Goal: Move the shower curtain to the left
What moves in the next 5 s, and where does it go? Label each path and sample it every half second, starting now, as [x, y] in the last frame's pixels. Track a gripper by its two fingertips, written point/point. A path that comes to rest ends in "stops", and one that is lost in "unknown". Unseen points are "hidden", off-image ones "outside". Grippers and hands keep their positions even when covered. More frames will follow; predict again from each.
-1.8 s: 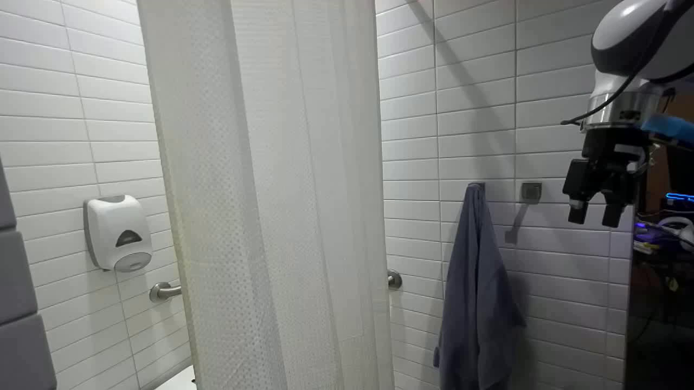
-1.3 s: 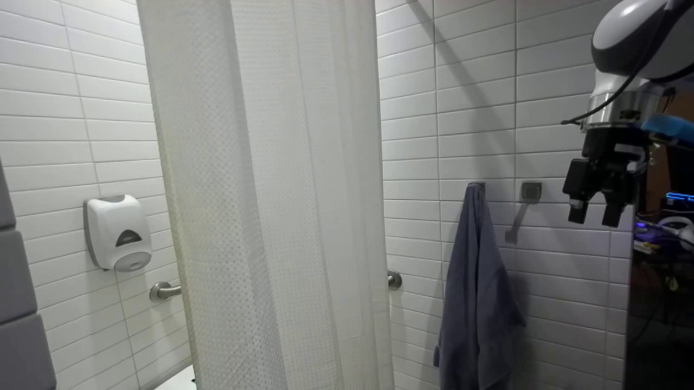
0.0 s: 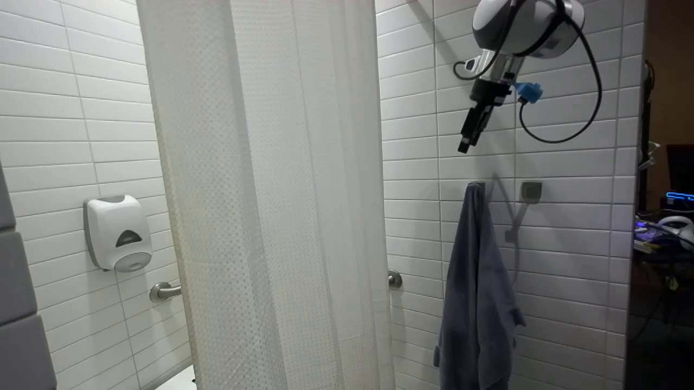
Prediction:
gripper: [470, 149]/[462, 155] [464, 148]/[456, 154] [453, 145]/[448, 152] [420, 138]/[421, 143] [405, 136]/[409, 143] [393, 136]/[399, 142] [384, 138]/[392, 144] [376, 140]/[384, 147] [378, 137]/[382, 144] [373, 136]/[377, 145] [370, 143]/[373, 148]

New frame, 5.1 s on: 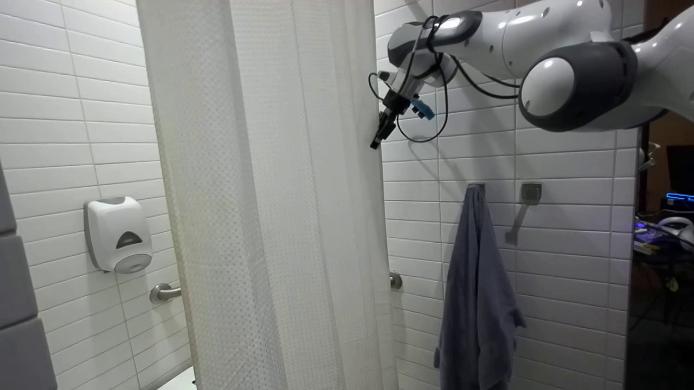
gripper: [371, 144]/[373, 148] [374, 147]/[374, 147] [375, 147]/[375, 148] [373, 148]/[373, 148] [374, 147]/[375, 147] [369, 146]/[370, 147] [358, 150]/[359, 150] [353, 150]/[353, 150] stops

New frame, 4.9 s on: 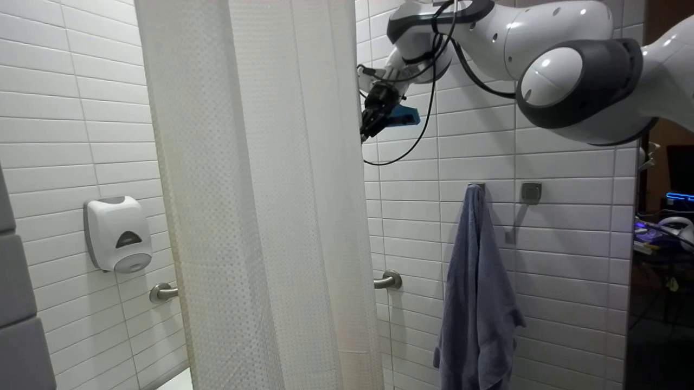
white shower curtain: [264, 192] [264, 192] [264, 192] [261, 192] [260, 192] [263, 193] [247, 195] [230, 197] stops
gripper: [352, 150]/[352, 150] [352, 150]/[352, 150] [352, 149]/[352, 149] [346, 149]/[346, 149] [344, 149]/[344, 149] [350, 148]/[351, 148] [327, 153]/[327, 153] [253, 161]/[253, 162] [219, 164]/[220, 164] stops

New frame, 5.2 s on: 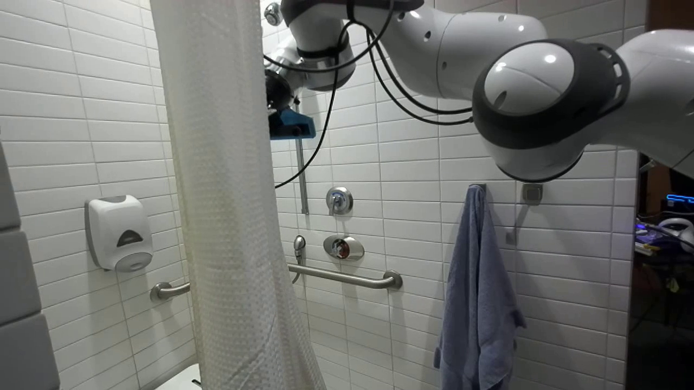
white shower curtain: [229, 197] [205, 197] [206, 198] [208, 198] [210, 198] [165, 200] [119, 201] [89, 203] [89, 204] [92, 204] [105, 201]
gripper: [219, 157]/[220, 157] [221, 157]/[222, 157] [221, 157]/[222, 157] [220, 156]/[221, 156] [216, 155]/[217, 155] [198, 160]/[199, 160] [129, 162]/[131, 162] [71, 164]/[73, 164] [82, 163]/[84, 163] [124, 252]/[164, 246] [160, 285]/[222, 269]

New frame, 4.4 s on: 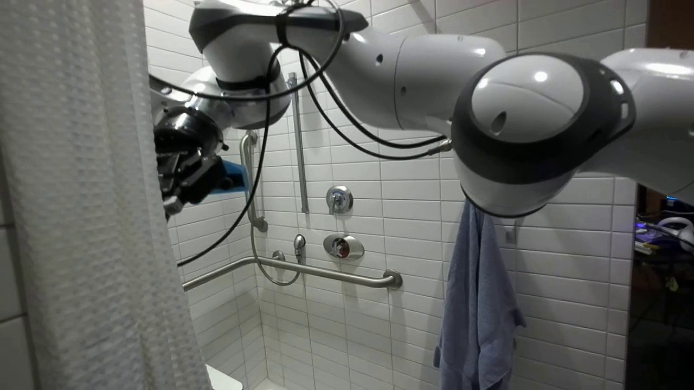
white shower curtain: [89, 205] [102, 202] [115, 199] [121, 198] stops
gripper: [116, 233]/[148, 229] [155, 285]/[215, 269] [184, 272]/[233, 262] [219, 231]/[250, 224] [241, 181]/[256, 174] [274, 144]/[274, 138] [315, 116]/[305, 110] [321, 116]/[309, 111] [325, 120]/[310, 115] [338, 125]/[317, 122] [336, 129]/[309, 128]

